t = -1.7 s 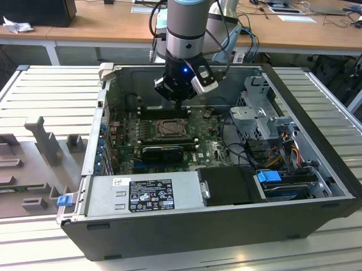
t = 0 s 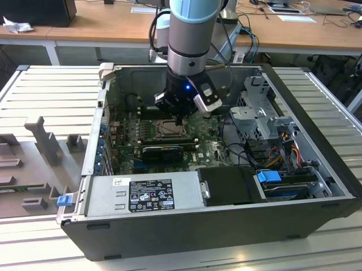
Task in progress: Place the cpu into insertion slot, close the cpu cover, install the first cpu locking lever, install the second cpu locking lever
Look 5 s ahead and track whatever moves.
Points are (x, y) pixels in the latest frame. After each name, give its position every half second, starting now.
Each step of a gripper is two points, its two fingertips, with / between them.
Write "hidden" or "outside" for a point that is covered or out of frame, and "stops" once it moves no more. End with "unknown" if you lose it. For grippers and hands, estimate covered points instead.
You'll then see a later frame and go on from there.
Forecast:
gripper: (179, 123)/(178, 123) (179, 128)/(178, 128) (178, 131)/(178, 131) (168, 132)/(168, 132) (165, 133)/(165, 133) (165, 136)/(164, 136) (162, 136)/(161, 136) (158, 136)/(157, 136) (157, 136)/(156, 136) (156, 136)/(156, 136) (156, 128)/(155, 128)

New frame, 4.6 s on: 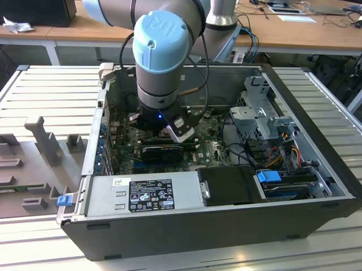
gripper: (156, 135)/(156, 135) (156, 127)/(155, 127) (161, 126)/(161, 126) (168, 123)/(168, 123) (169, 126)/(169, 126) (168, 130)/(168, 130) (163, 134)/(162, 134) (162, 136)/(162, 136) (159, 136)/(159, 136) (157, 138)/(157, 138) (157, 139)/(156, 139)

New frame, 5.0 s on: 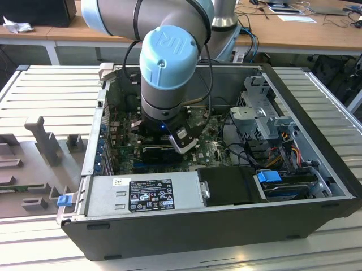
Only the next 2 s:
gripper: (157, 139)/(156, 139) (156, 138)/(156, 138) (155, 137)/(155, 137) (155, 134)/(155, 134) (155, 128)/(154, 128)

